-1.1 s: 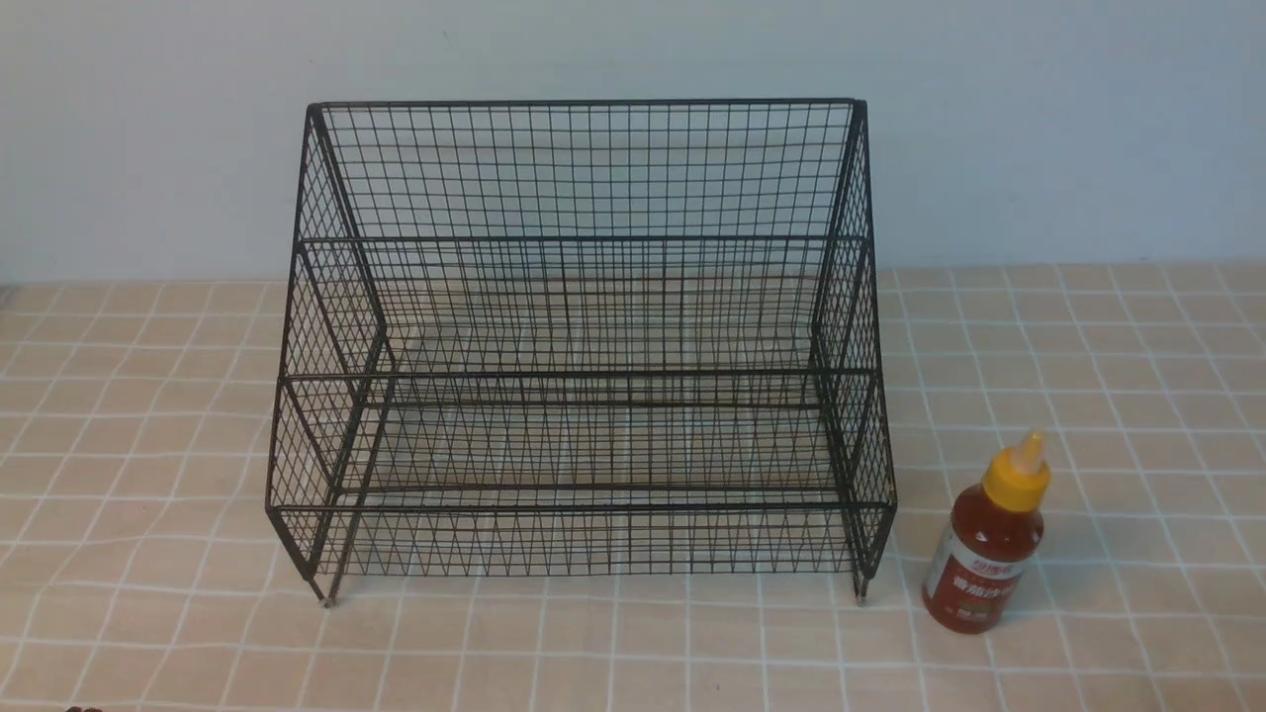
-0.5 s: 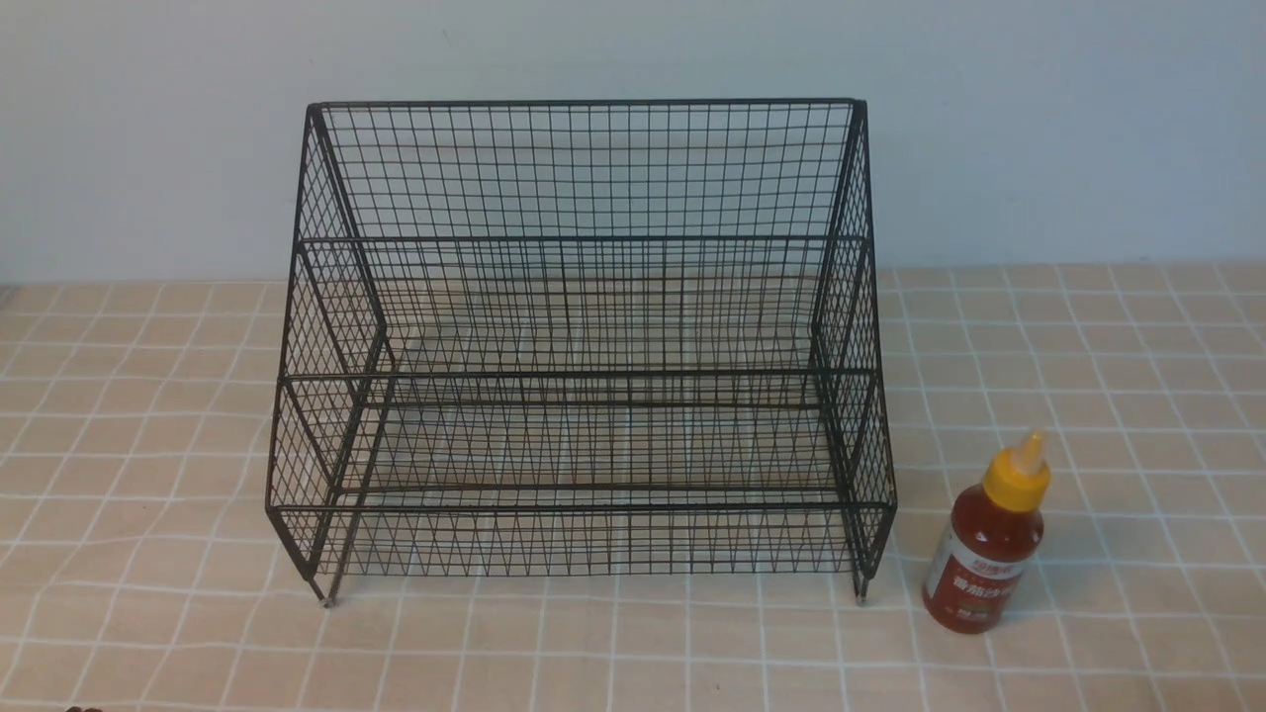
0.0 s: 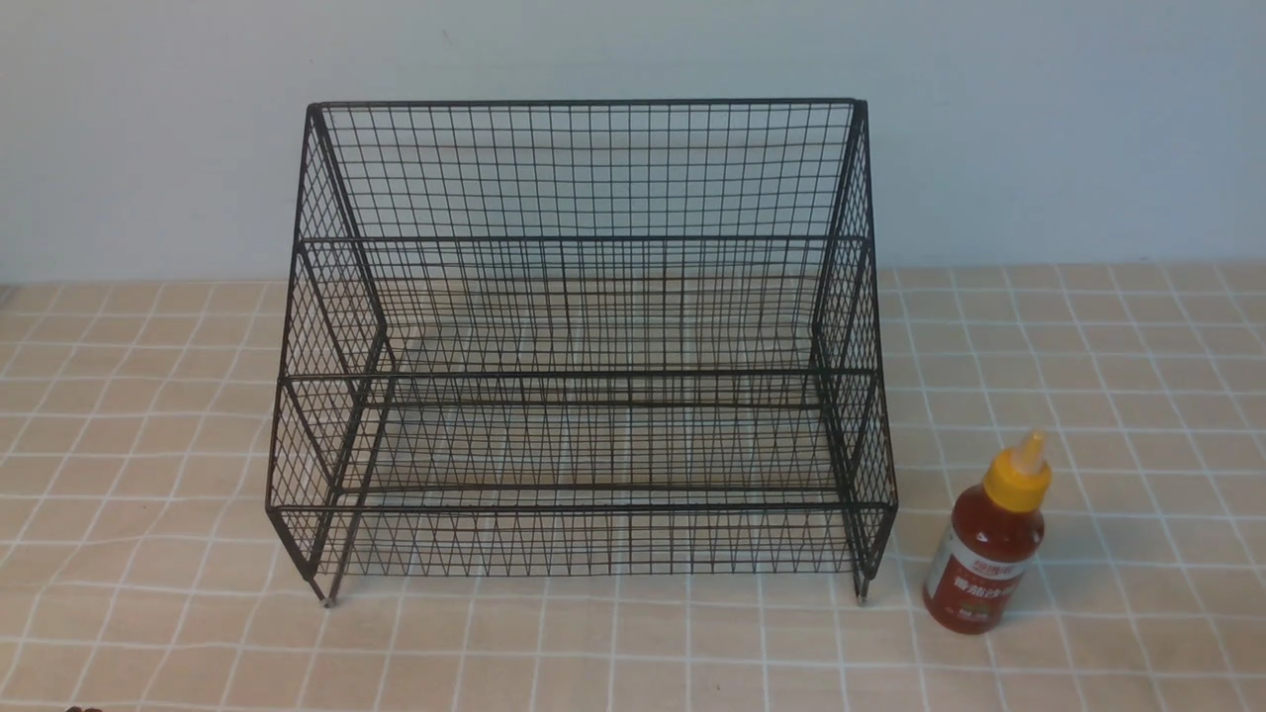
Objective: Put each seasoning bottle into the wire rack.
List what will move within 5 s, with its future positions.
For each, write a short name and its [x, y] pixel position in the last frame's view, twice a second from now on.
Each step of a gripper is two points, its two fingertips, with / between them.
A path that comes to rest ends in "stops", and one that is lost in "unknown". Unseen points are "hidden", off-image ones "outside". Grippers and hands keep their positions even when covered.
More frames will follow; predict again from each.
red sauce bottle with yellow cap: [987, 544] [987, 544] [987, 544] [988, 543] [989, 542] [991, 540] [915, 452] [838, 364] [763, 425] [747, 452] [746, 461]
robot's right gripper: outside outside outside [1168, 351]/[1188, 348] [1010, 429]/[1099, 416] [1004, 463]/[1050, 457] [1040, 313]/[1093, 297] [878, 224]/[926, 193] [725, 349]/[765, 324] [714, 389]/[757, 362] [845, 302]/[898, 269]

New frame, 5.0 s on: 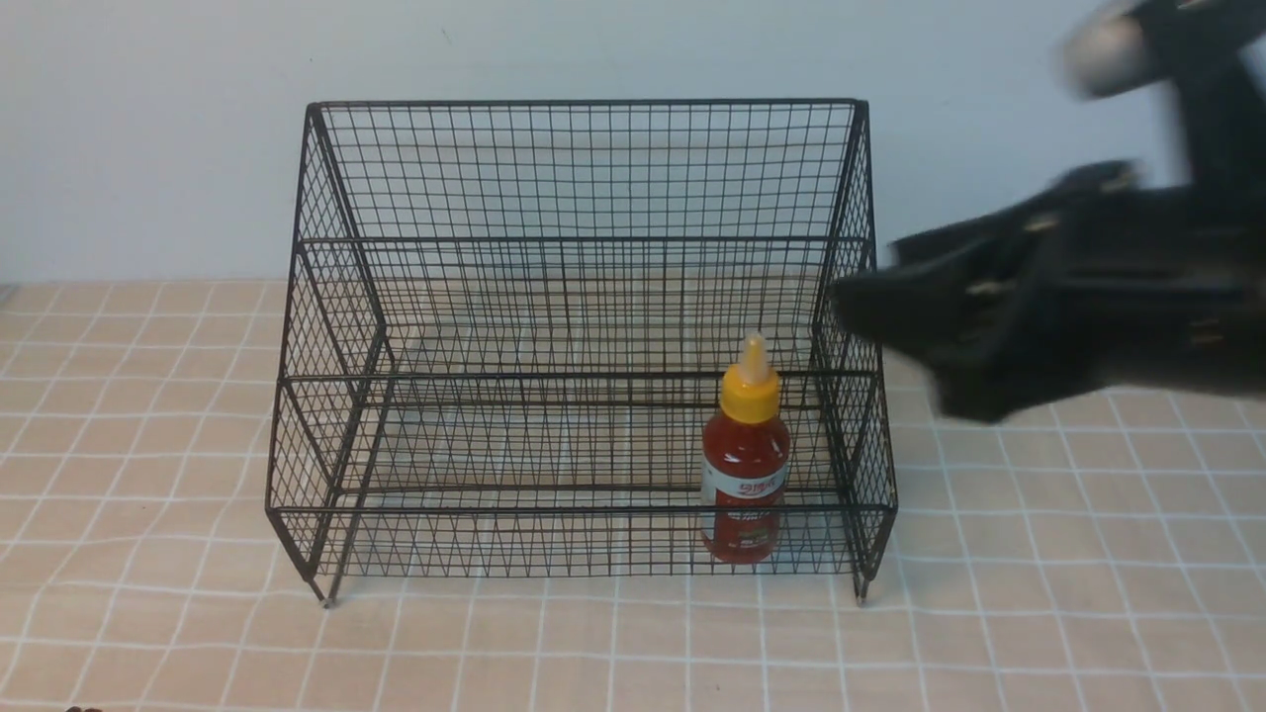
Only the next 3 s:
robot's right gripper: [845, 302]/[898, 269] outside outside outside outside stops

